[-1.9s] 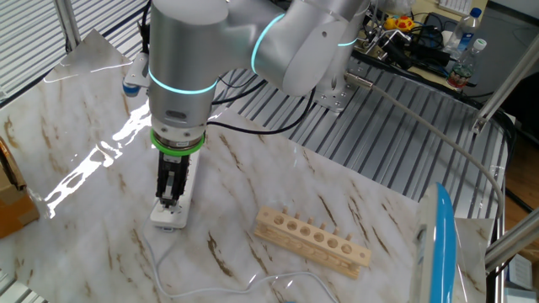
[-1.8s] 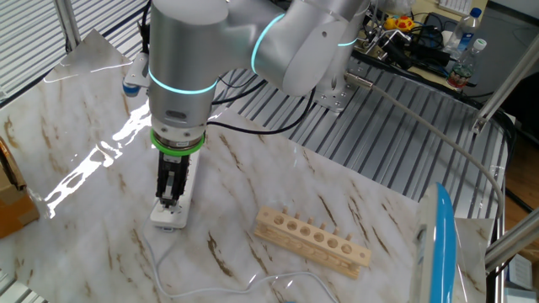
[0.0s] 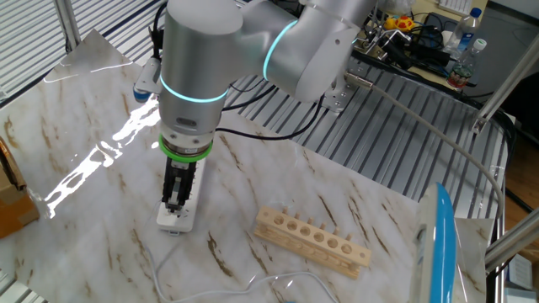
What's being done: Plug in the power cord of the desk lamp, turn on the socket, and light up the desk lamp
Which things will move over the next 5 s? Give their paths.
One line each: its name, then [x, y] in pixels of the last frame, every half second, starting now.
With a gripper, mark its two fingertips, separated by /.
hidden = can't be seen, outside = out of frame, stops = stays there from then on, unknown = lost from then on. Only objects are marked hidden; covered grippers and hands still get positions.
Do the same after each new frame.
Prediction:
white power strip: [182, 191] [182, 191] [182, 191] [186, 193] [193, 196] stops
white lamp plug: [176, 210] [176, 210] [176, 210] [180, 212] [188, 211] [189, 212] stops
gripper: [173, 210]/[175, 204] [172, 210]/[174, 203] [172, 210]/[174, 203] [173, 210]/[175, 204] [189, 209]/[190, 202] [186, 215]/[187, 208] stops

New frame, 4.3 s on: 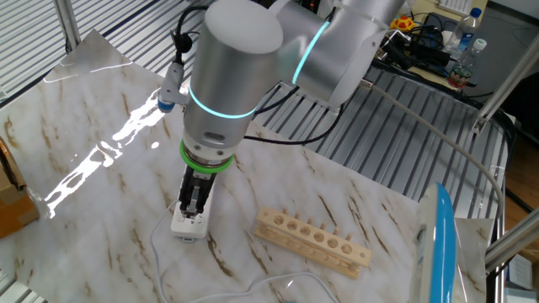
white power strip: [195, 196] [196, 196] [196, 196] [197, 195] [197, 195] [201, 197] [204, 197] stops
gripper: [186, 213]/[187, 206] [186, 215]/[187, 208] [186, 216]/[187, 209] [186, 216]/[187, 209] [185, 216]/[186, 210] [189, 218]/[190, 211] [192, 219]/[194, 211] [193, 220]/[194, 212] [193, 221]/[194, 213] stops

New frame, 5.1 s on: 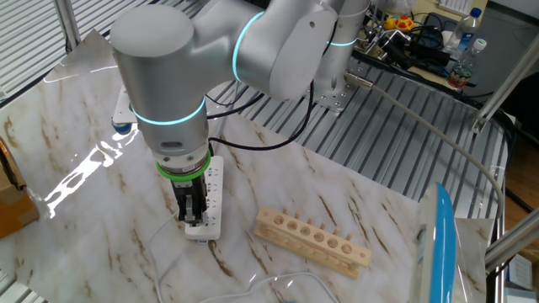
white lamp plug: [197, 221] [197, 221] [198, 222] [203, 221] [208, 221] [209, 220] [207, 217] stops
gripper: [198, 222]/[198, 214] [198, 222]/[199, 214] [200, 222]/[200, 214] [205, 223]/[205, 216] [209, 221]/[209, 214] [205, 217]/[205, 209] stops

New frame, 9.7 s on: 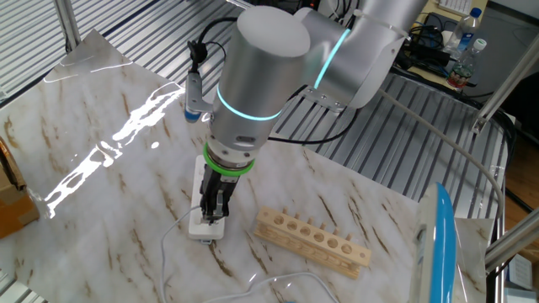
gripper: [205, 219]/[204, 212] [207, 221]/[206, 214] [209, 222]/[209, 215] [214, 225]/[215, 214] [214, 229]/[215, 197] [219, 225]/[216, 187] [219, 217]/[215, 190] [216, 201]/[214, 194] [211, 194]/[211, 194] [199, 197]/[199, 197] [200, 202]/[200, 202]

